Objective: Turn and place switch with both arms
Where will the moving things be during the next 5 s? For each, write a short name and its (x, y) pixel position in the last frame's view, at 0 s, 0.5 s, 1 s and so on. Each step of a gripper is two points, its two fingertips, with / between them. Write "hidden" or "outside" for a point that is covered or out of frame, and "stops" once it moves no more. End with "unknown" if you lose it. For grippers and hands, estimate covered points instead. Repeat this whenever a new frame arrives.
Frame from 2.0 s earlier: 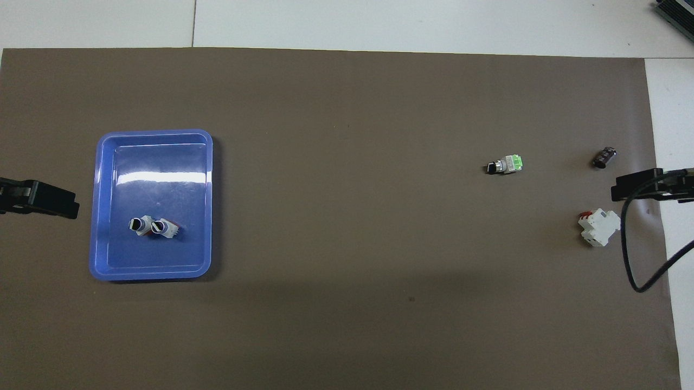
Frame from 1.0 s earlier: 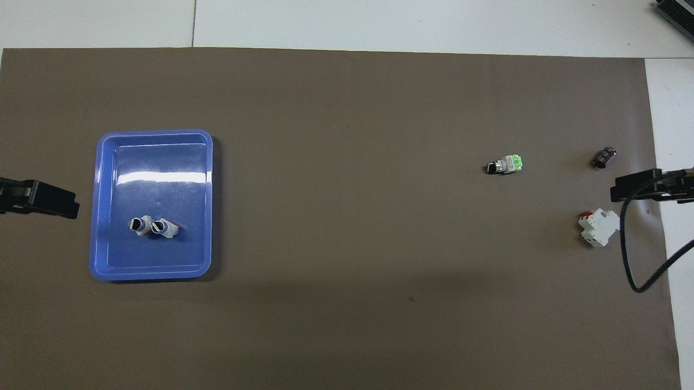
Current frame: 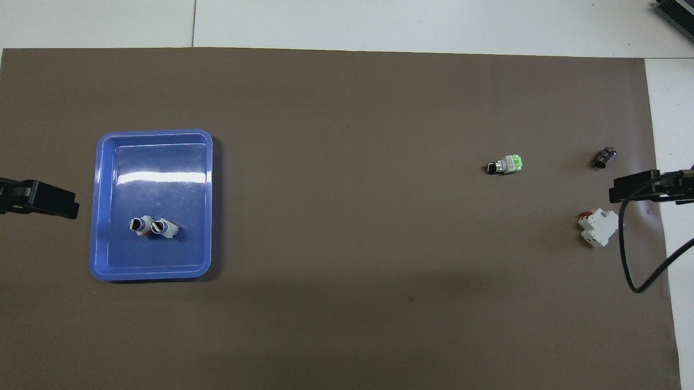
green and gray rotary switch with black knob: (505, 165) (505, 165) (505, 165) (505, 165) (505, 165) (505, 165) (505, 165) (505, 165) (500, 168) (459, 167) (384, 174)
robot's right gripper: (676, 197)/(614, 195) (676, 197)/(614, 195) (666, 190)/(606, 189) (584, 159)/(536, 164) (535, 141)/(505, 167) (519, 138)/(517, 177) (513, 143)/(522, 179) (506, 146)/(513, 177) (501, 157)/(505, 173) (462, 158)/(466, 176) (385, 167)/(386, 187)

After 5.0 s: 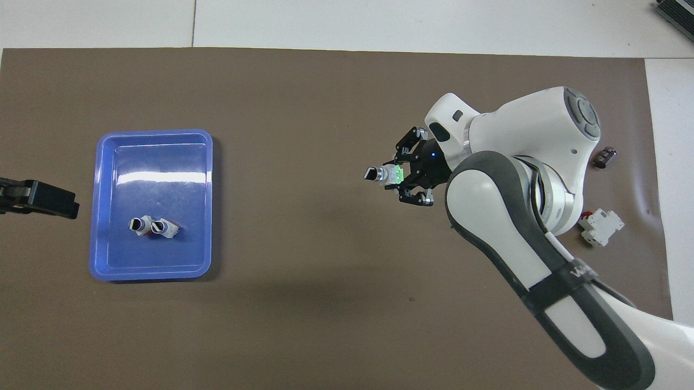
green and gray rotary switch with black knob: (385, 174) (372, 173) (342, 181) (314, 185) (299, 190) stops
robot's left gripper: (70, 210)/(3, 206) (70, 211)/(3, 207) (70, 208)/(3, 204) (142, 184)/(96, 176) (208, 195)/(175, 177) (258, 208)/(226, 185) (254, 207)/(217, 179) (266, 189)/(243, 170) (273, 186)/(256, 171) (280, 197)/(267, 184) (285, 197)/(273, 185)
robot's right gripper: (386, 167)/(388, 186) (360, 171)/(361, 191) (336, 173)/(335, 195) (308, 178)/(308, 201) (301, 181)/(301, 204) stops

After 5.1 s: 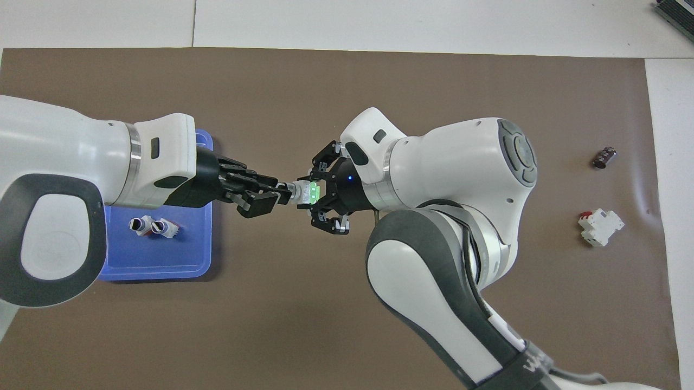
green and gray rotary switch with black knob: (297, 192) (297, 192) (297, 192) (300, 194) (305, 195) (306, 196) (307, 192) (307, 190) (306, 189) (301, 188) (283, 184)
robot's left gripper: (285, 196)/(273, 184) (283, 195)/(276, 188) (280, 192)/(277, 190) (284, 193)/(280, 194) (293, 194)/(289, 197) (293, 193)/(290, 197) (292, 189)/(291, 195) (293, 183)/(293, 189) (290, 181)/(290, 187) (287, 181)/(288, 187) (262, 173)/(262, 178)
robot's right gripper: (301, 182)/(301, 205) (301, 182)/(301, 205) (301, 182)/(301, 206) (302, 184)/(302, 207) (307, 186)/(307, 209) (307, 186)/(307, 210) (307, 184)/(307, 208) (308, 179)/(307, 203) (306, 178)/(306, 202) (305, 178)/(304, 203) (323, 160)/(321, 211)

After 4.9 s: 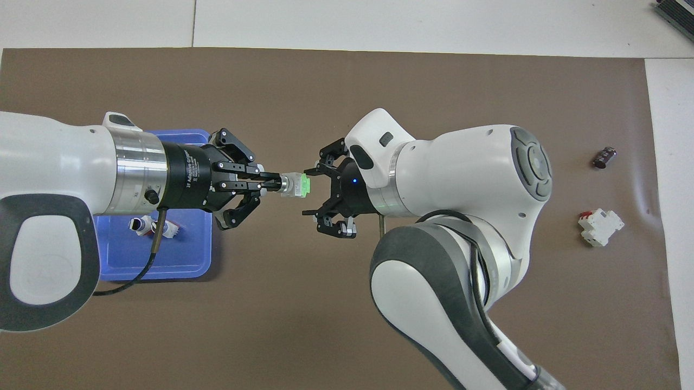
green and gray rotary switch with black knob: (288, 184) (260, 183) (217, 198) (186, 202) (180, 212) stops
robot's left gripper: (266, 174)/(266, 180) (248, 175)/(248, 181) (209, 200)/(206, 204) (172, 201)/(168, 203) (169, 211)/(166, 213) (176, 201)/(153, 213) (166, 177)/(126, 186) (103, 157)/(45, 153) (77, 157)/(12, 152) (68, 169)/(2, 165) (72, 181)/(6, 177)
robot's right gripper: (315, 167)/(313, 212) (375, 132)/(367, 186) (462, 84)/(443, 136) (547, 59)/(511, 103) (629, 74)/(580, 106) (693, 117)/(633, 127) outside/(643, 164) outside/(634, 169) (672, 184)/(611, 184) stops

